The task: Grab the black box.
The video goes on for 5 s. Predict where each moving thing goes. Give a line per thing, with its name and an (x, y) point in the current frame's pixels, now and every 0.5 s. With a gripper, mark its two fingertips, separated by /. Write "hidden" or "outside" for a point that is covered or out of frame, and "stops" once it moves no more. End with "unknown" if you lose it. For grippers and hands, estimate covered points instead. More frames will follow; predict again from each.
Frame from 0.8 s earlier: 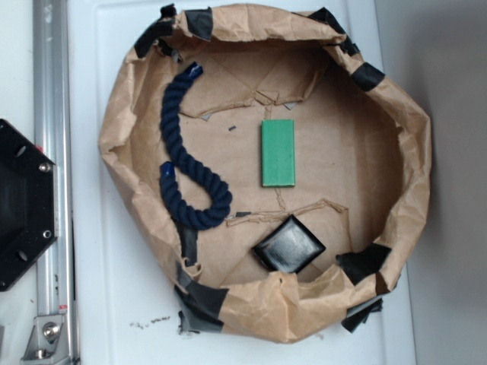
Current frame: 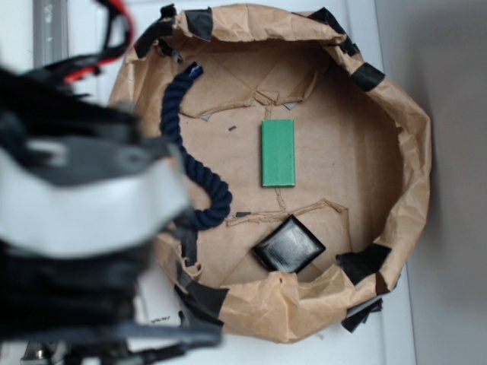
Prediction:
black box: (289, 246) (289, 246) (289, 246) (289, 246) (289, 246) (289, 246) (288, 248) (287, 250) (287, 249) (287, 253) (290, 258)
robot gripper: (107, 335)/(53, 167) (215, 275)/(155, 141) (245, 227)/(186, 122) (250, 228)/(196, 128) (275, 238)/(223, 143) (299, 248)/(250, 157) (305, 257)/(258, 173) (304, 264)/(259, 185) (296, 263)/(251, 181) (306, 275)/(264, 196) (313, 282)/(276, 212)

